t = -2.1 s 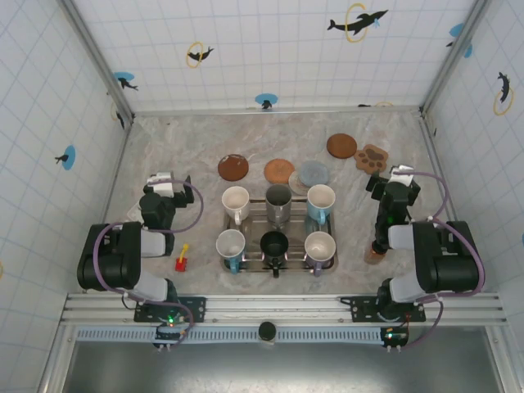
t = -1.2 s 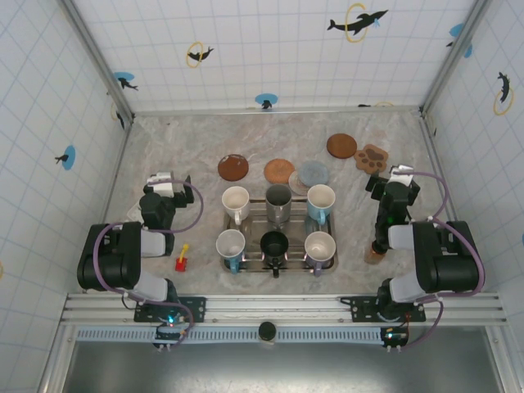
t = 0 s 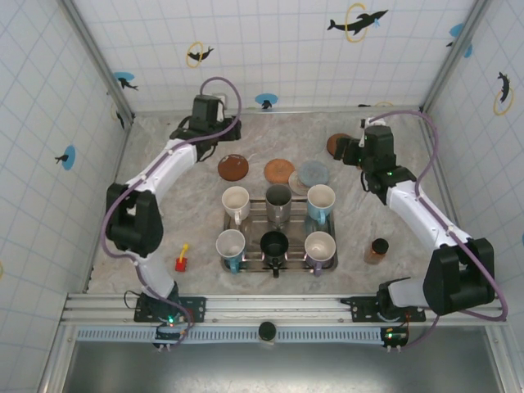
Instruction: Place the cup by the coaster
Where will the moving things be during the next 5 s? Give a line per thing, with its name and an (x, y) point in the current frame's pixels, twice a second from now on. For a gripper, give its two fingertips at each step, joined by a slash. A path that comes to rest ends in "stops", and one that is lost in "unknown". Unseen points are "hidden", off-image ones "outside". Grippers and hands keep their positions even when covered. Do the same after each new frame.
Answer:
glossy dark brown coaster: (233, 167) (233, 167) (233, 167) (233, 167) (230, 166) (223, 167) (212, 166) (206, 166) (202, 166) stops
robot's left gripper: (220, 125)/(240, 125) (235, 153)/(253, 155) (235, 163)/(253, 164) (233, 167)/(249, 168) (231, 166)/(246, 167) (225, 166)/(240, 168) (213, 167)/(227, 168) (204, 166)/(218, 167) (206, 149)/(219, 149) (264, 138)/(265, 138) (282, 161)/(282, 161)
robot's right gripper: (338, 140)/(368, 144) (332, 143)/(361, 148) (329, 147)/(357, 153) (327, 149)/(354, 155) (327, 149)/(354, 156) (326, 150)/(353, 156) (325, 150)/(352, 157) (322, 149)/(349, 156) (321, 148)/(348, 154) (318, 141)/(334, 143) (314, 156)/(314, 156)

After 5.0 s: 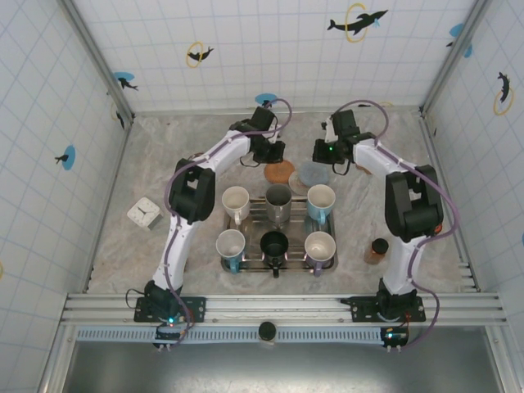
orange woven coaster: (279, 171) (279, 171) (275, 170) (246, 170) (236, 169) (229, 168) stops
robot's left gripper: (282, 161)/(282, 161) (280, 170)/(280, 170) (275, 169)/(275, 169) (247, 168)/(247, 168) (234, 167)/(234, 167) (229, 166)/(229, 166) (226, 164)/(226, 164) (228, 161)/(228, 161) (254, 148)/(254, 148) (291, 170)/(291, 170) (293, 178)/(293, 178)
robot's right gripper: (314, 155)/(314, 155) (310, 168)/(310, 168) (307, 172)/(307, 172) (307, 173)/(307, 173) (305, 173)/(305, 173) (303, 173)/(303, 173) (303, 173)/(303, 173) (301, 170)/(301, 170) (311, 158)/(311, 158) (314, 165)/(314, 165) (310, 168)/(310, 168)

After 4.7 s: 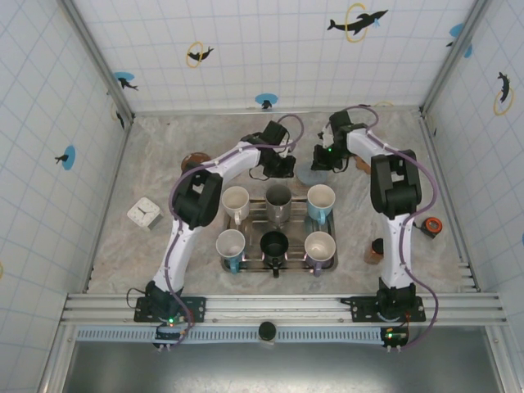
pale speckled coaster: (303, 182) (301, 182) (294, 180) (287, 176) (280, 173) (280, 173) (280, 173) (280, 173) (276, 173) (261, 167) (260, 166)
blue-grey coaster: (312, 173) (310, 173) (303, 172) (295, 168) (287, 164) (287, 164) (287, 164) (291, 164) (299, 164) (300, 163) (294, 168)
robot's left gripper: (293, 176)/(293, 176) (293, 180)/(293, 180) (285, 176)/(285, 176) (270, 169)/(270, 169) (270, 169)/(270, 169) (270, 169)/(270, 169) (270, 169)/(270, 169) (269, 169)/(270, 169) (266, 168)/(266, 168) (253, 162)/(253, 162) (249, 162)/(249, 162)
robot's right gripper: (312, 168)/(312, 168) (310, 167)/(310, 167) (316, 165)/(316, 165) (313, 164)/(313, 164) (300, 148)/(306, 150) (300, 157)/(306, 160) (298, 160)/(303, 163) (299, 161)/(300, 161) (311, 162)/(311, 162) (314, 159)/(314, 159) (308, 164)/(308, 164)

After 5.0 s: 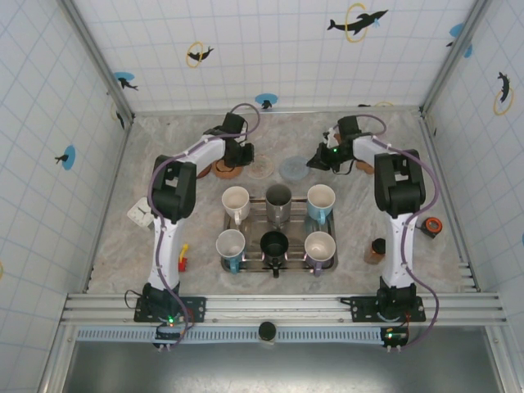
brown wooden coaster: (341, 146) (341, 146) (341, 146) (341, 146) (341, 146) (339, 149) (337, 152) (335, 156) (332, 161) (330, 166) (330, 166)
robot's left gripper: (250, 162)/(250, 162) (248, 165)/(248, 165) (247, 161)/(248, 161) (244, 149)/(252, 147) (241, 134)/(252, 132) (236, 132)/(249, 130) (232, 126)/(247, 124) (231, 129)/(246, 126) (229, 135)/(243, 133) (226, 142)/(241, 140) (227, 142)/(242, 140)
robot's right gripper: (308, 164)/(308, 164) (307, 165)/(308, 166) (305, 161)/(310, 164) (307, 160)/(315, 164) (343, 122)/(355, 128) (343, 126)/(352, 134) (336, 125)/(344, 132) (331, 135)/(339, 141) (328, 143)/(337, 148) (331, 151)/(341, 156) (337, 160)/(348, 164)

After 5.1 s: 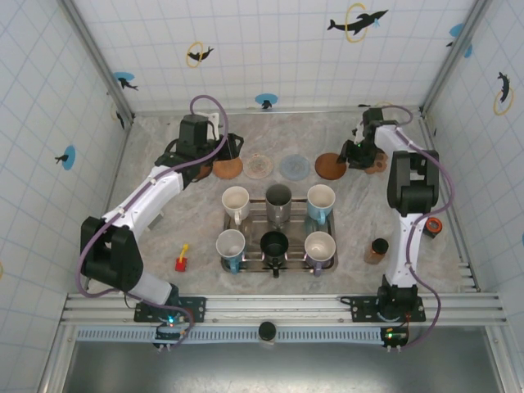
robot's left gripper: (227, 142)/(242, 141) (228, 142)/(243, 140) (228, 142)/(243, 140) (230, 142)/(244, 141) (229, 142)/(244, 140) (228, 142)/(243, 140) (228, 142)/(243, 141) (228, 142)/(243, 141) (228, 142)/(243, 140) (230, 143)/(245, 141) (239, 142)/(253, 140)
robot's right gripper: (337, 162)/(348, 167) (332, 164)/(342, 168) (331, 165)/(341, 169) (333, 170)/(343, 174) (331, 131)/(341, 134) (320, 148)/(329, 152) (320, 150)/(329, 153) (321, 148)/(330, 152) (356, 131)/(366, 137) (368, 133)/(378, 138) (368, 138)/(377, 143)

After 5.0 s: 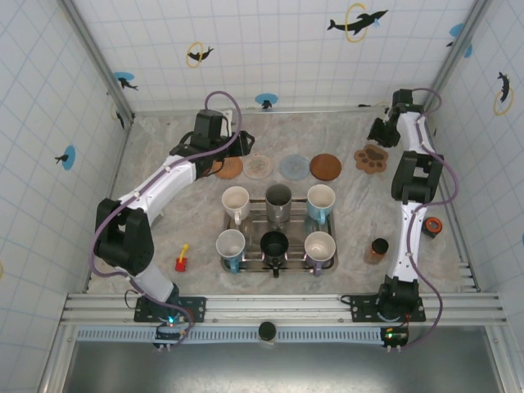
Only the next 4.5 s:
paw-shaped coaster: (371, 159) (370, 160) (366, 165) (361, 167) stops
robot's left gripper: (239, 142)/(253, 140) (240, 143)/(254, 141) (241, 143)/(255, 142) (240, 144)/(254, 143) (240, 144)/(254, 143) (238, 144)/(253, 142) (231, 139)/(247, 137) (207, 122)/(225, 119) (206, 148)/(223, 145) (198, 153)/(216, 150)
robot's right gripper: (368, 138)/(377, 143) (368, 144)/(378, 149) (364, 150)/(374, 154) (357, 151)/(367, 154) (349, 151)/(359, 154) (351, 151)/(360, 154) (353, 141)/(363, 145) (340, 122)/(352, 124) (331, 140)/(346, 140) (360, 167)/(379, 170)

